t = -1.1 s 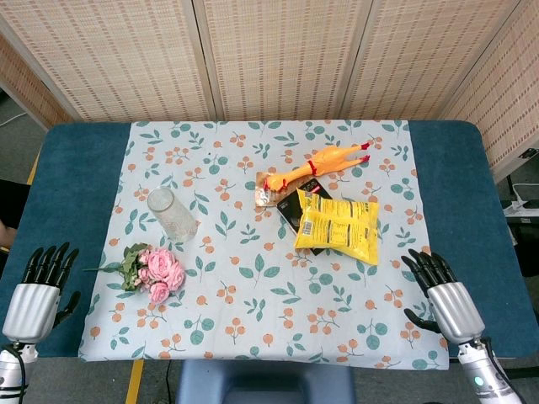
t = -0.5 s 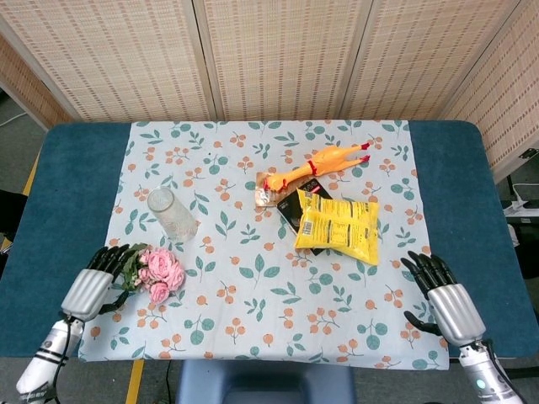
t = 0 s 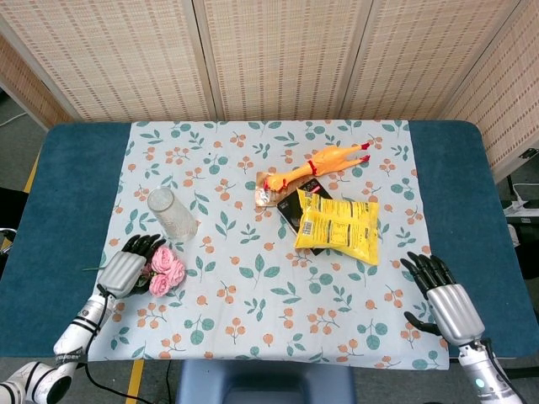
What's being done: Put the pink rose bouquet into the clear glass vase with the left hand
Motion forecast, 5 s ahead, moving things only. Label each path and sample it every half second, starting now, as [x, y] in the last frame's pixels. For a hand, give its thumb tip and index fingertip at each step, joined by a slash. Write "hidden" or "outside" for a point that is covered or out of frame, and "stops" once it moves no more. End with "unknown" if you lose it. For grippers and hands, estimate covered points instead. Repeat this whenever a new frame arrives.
pink rose bouquet: [152, 270] [152, 272] [142, 267] [93, 223] [71, 162] [108, 157] [141, 183] [167, 193] [166, 193] stops
left robot hand: [148, 287]/[164, 241] [151, 288]/[165, 252] [141, 273]/[150, 242] [97, 248]/[98, 203] [82, 183]/[84, 141] [118, 181]/[121, 142] [147, 206]/[152, 168] [163, 214]/[168, 171] [171, 221]/[160, 179] [163, 228]/[148, 184] [141, 235]/[132, 188]
right robot hand: [405, 313]/[401, 259] [404, 314]/[399, 260] [404, 314]/[400, 260] [403, 315]/[397, 262] [403, 316]/[397, 262] [404, 316]/[398, 262] [403, 316]/[398, 263] [403, 317]/[398, 263] [402, 319]/[395, 265] [400, 322]/[392, 268] [399, 323]/[390, 270]

